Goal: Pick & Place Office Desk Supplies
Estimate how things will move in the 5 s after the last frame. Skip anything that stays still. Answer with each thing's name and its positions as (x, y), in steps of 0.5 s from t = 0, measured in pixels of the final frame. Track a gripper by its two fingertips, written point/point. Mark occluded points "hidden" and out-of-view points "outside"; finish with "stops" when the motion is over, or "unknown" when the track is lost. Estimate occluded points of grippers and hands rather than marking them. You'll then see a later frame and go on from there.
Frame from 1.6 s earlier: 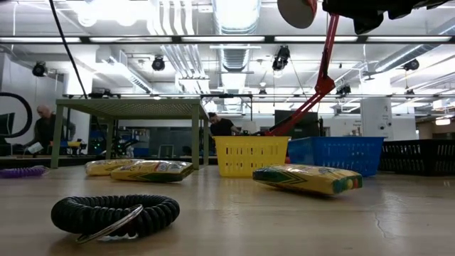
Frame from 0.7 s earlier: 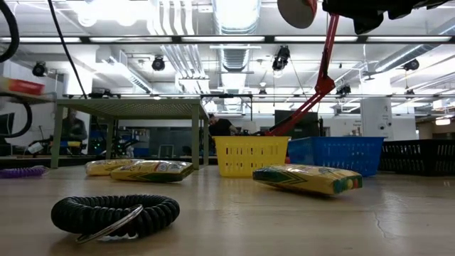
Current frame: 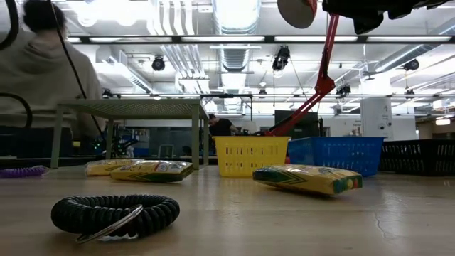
tan rubber band: hidden hidden hidden (91, 64) (135, 47) (183, 53) (228, 64) (251, 68) (274, 72) (295, 91) (315, 122)
robot's left gripper: outside outside outside (100, 28)/(101, 28) (142, 4)/(143, 4) (190, 27)/(190, 27) (238, 30)/(238, 30) (255, 35)/(255, 35) (277, 34)/(277, 34) (306, 49)/(306, 49) (319, 94)/(319, 94)

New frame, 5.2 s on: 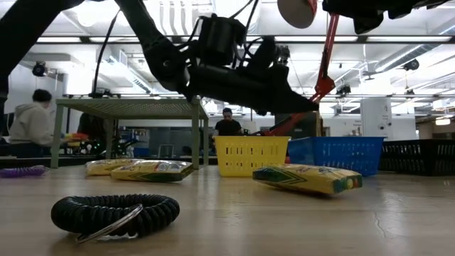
robot's left gripper: (318, 109)/(318, 109) (305, 138)/(305, 138) (304, 139)/(305, 139) (305, 137)/(309, 135) (299, 122)/(305, 117) (297, 122)/(303, 117) (310, 100)/(311, 92) (255, 106)/(260, 102) (173, 88)/(177, 84) (134, 108)/(144, 102) (113, 117)/(122, 117)

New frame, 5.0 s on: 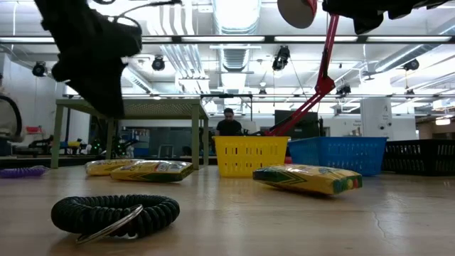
yellow crayon box: (116, 167) (116, 167) (116, 167) (116, 167) (115, 168) (113, 168) (112, 167) (133, 147) (167, 115) (198, 92) (232, 97)
robot's left gripper: (113, 117)/(122, 117) (118, 140)/(128, 140) (112, 157)/(124, 157) (112, 157)/(125, 157) (109, 172)/(121, 173) (112, 172)/(120, 173) (114, 172)/(120, 172) (134, 149)/(141, 145) (166, 116)/(178, 109) (198, 98)/(208, 88) (231, 107)/(242, 96)

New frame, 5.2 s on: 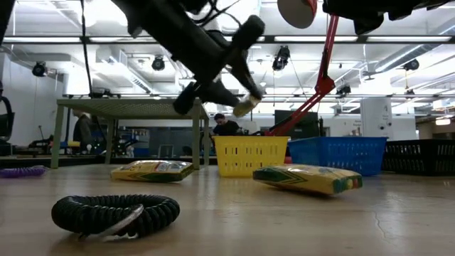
yellow crayon box: (248, 103) (239, 124) (237, 132) (235, 141) (234, 145) hidden hidden hidden hidden hidden hidden
yellow plastic basket: (252, 156) (252, 156) (251, 156) (250, 156) (247, 155) (243, 156) stops
robot's left gripper: (248, 110)/(261, 99) (236, 127)/(251, 120) (230, 143)/(245, 136) (231, 147)/(246, 141) (226, 149)/(250, 140) (232, 137)/(258, 126) (235, 121)/(246, 124) (179, 105)/(179, 111) (154, 136)/(148, 148) (149, 158)/(132, 169) (164, 160)/(147, 169)

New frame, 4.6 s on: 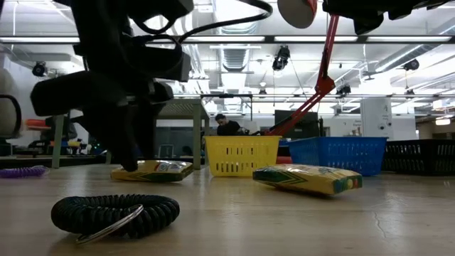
yellow crayon box: (153, 171) (152, 171) (153, 169) (158, 162) (184, 115) (210, 71) (218, 75) (227, 92) (228, 111) (227, 131) (226, 141)
robot's left gripper: (151, 158)/(134, 169) (163, 162)/(146, 170) (157, 176)/(144, 183) (161, 167)/(153, 171) (202, 99)/(206, 96) (217, 66)/(226, 59) (219, 84)/(230, 76) (228, 94)/(239, 86) (236, 118)/(248, 111) (227, 137)/(239, 131) (220, 143)/(238, 135)

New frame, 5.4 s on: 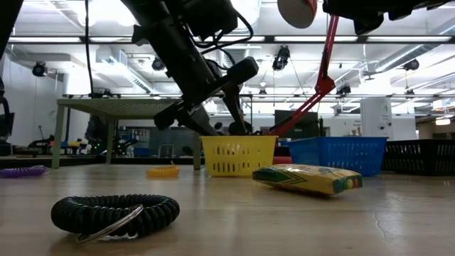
robot's left gripper: (220, 143)/(244, 131) (234, 89)/(245, 78) (201, 69)/(203, 68) (114, 79)/(73, 59) (67, 67)/(9, 32) (3, 59)/outside outside outside outside outside outside

